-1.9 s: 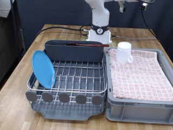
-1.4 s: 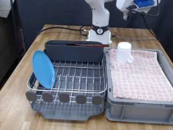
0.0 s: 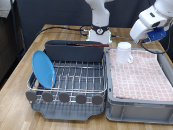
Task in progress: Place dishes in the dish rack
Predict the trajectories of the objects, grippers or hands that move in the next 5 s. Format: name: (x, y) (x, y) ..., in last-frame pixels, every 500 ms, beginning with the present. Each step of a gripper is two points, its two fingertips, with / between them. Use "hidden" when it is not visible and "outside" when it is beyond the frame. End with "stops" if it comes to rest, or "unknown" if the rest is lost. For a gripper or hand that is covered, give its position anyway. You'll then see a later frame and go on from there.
white mug: (124, 53) (124, 53) (124, 53) (124, 53) (124, 53) (124, 53) (124, 53) (126, 47) (127, 41) (126, 39) (124, 42)
gripper: (136, 42)/(149, 38) (136, 49)/(148, 45) (133, 54)/(146, 49) (131, 58)/(143, 53) (127, 59)/(139, 54) (127, 59)/(134, 56) (129, 59)/(131, 58) (132, 54)/(133, 54) (134, 46)/(135, 46) (132, 44)/(133, 44) (130, 45)/(131, 45)

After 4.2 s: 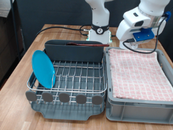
white mug: (127, 39) (126, 39) (123, 43) (119, 48) (115, 55) (112, 61) (109, 67) (104, 73) (99, 78) (96, 86) (98, 93)
gripper: (133, 44)/(135, 44) (131, 44)/(133, 44) (127, 46)/(129, 46) (123, 52)/(125, 52) (120, 59)/(122, 59) (117, 65)/(119, 65) (114, 72)/(116, 72) (108, 78)/(111, 78) (103, 83)/(105, 83) (99, 91)/(102, 92) (100, 97)/(102, 98)

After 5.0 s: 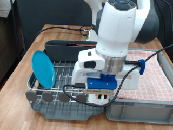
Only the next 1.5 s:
white mug: (98, 93) (98, 98) (98, 103) (98, 106)
gripper: (100, 97)/(102, 98) (99, 101)/(101, 101) (96, 101)/(103, 101) (91, 94)/(113, 92)

